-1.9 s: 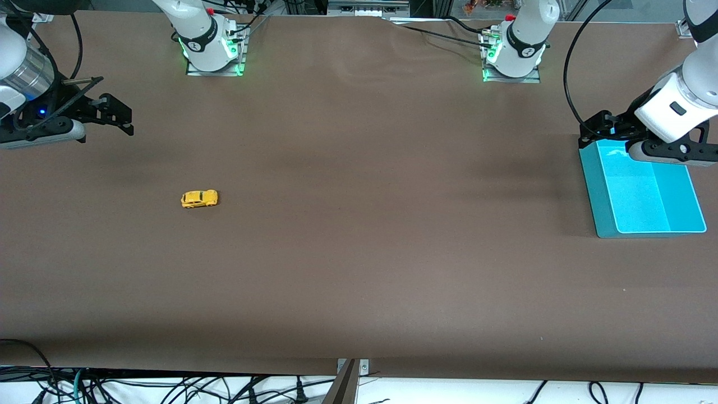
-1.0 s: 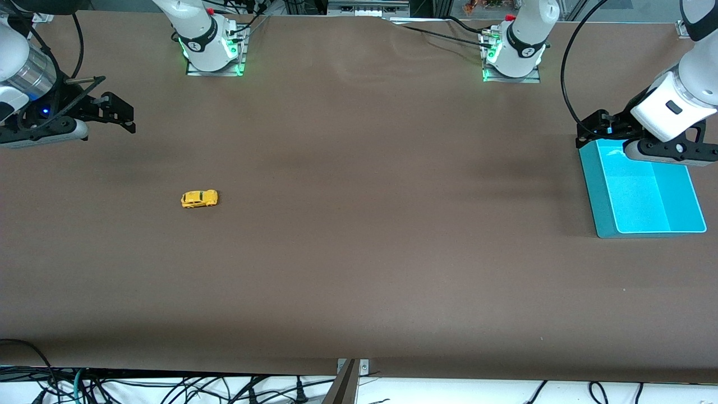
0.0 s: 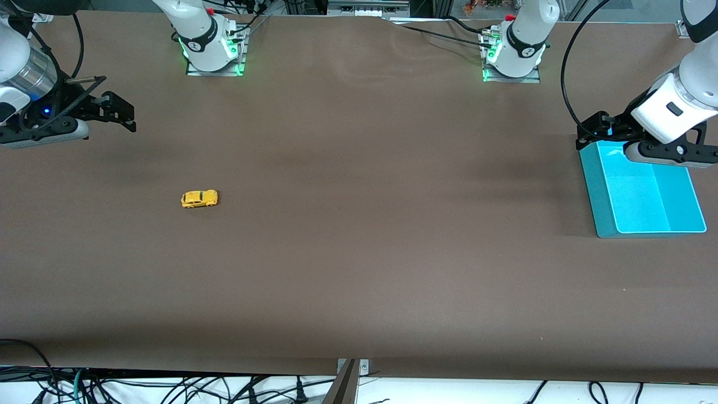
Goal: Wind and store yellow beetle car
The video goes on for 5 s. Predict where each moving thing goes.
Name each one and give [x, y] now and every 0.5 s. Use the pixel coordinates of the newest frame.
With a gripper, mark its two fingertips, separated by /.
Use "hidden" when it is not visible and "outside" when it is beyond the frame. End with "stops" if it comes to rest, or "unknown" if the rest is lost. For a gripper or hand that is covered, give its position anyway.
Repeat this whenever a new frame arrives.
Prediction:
robot's right gripper: [90, 136]/[133, 129] [90, 135]/[133, 128] [92, 136]/[135, 129] [128, 164]/[160, 143] [168, 193]/[182, 164] [185, 209]/[190, 181] [189, 208]/[192, 190] [190, 202]/[191, 194] [190, 211]/[194, 190] [193, 207]/[196, 195] [205, 206]/[207, 193]

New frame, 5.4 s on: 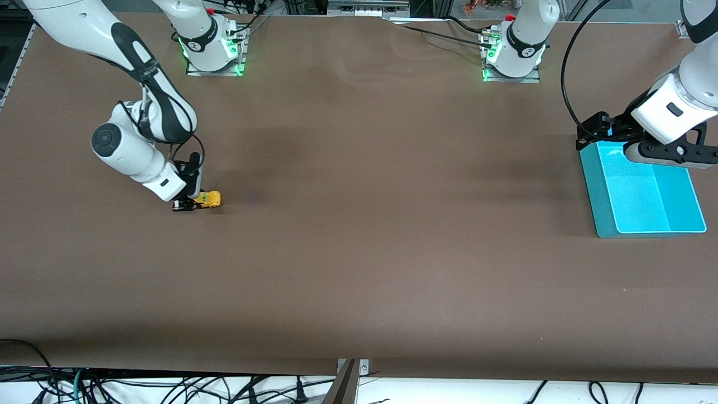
yellow beetle toy car: [203, 199] [168, 201] [169, 200] [195, 201] [288, 208] [407, 214] [474, 217] [501, 219] stops
robot's left gripper: [579, 145]/[622, 150] [579, 145]/[622, 150] [579, 145]/[622, 150] [579, 145]/[622, 150] [579, 145]/[622, 150] [574, 149]/[615, 154] [572, 143]/[607, 166] [559, 155]/[578, 186] [532, 184]/[543, 214] [511, 205]/[517, 233] [503, 212]/[506, 229]
robot's right gripper: [197, 206]/[199, 193] [161, 207]/[164, 195] [149, 206]/[152, 194] [158, 214]/[162, 188] [160, 220]/[165, 190] [120, 195]/[142, 163] [101, 154]/[141, 136] [90, 137]/[132, 131] [89, 134]/[131, 129] stops

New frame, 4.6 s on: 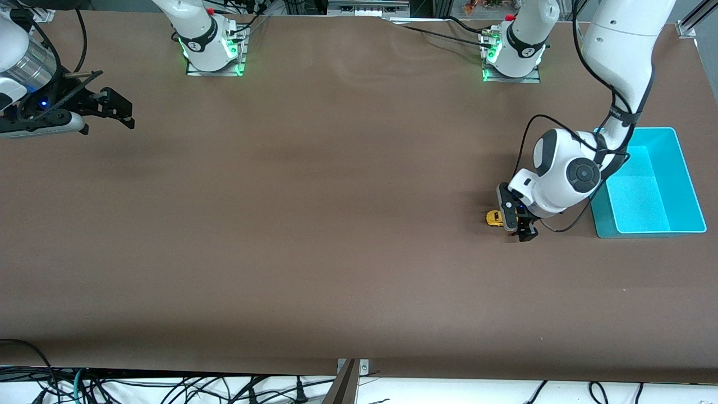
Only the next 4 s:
yellow beetle toy car: [505, 219] [506, 222] [542, 217] [640, 187] [638, 181] [621, 182] stops
robot's left gripper: [509, 206]/[515, 233] [504, 214]/[506, 228] [543, 208]/[546, 224] [659, 174]/[661, 191] [635, 174]/[636, 188] [642, 170]/[642, 198] [676, 156]/[684, 193] [633, 166]/[657, 196] [604, 162]/[645, 176]

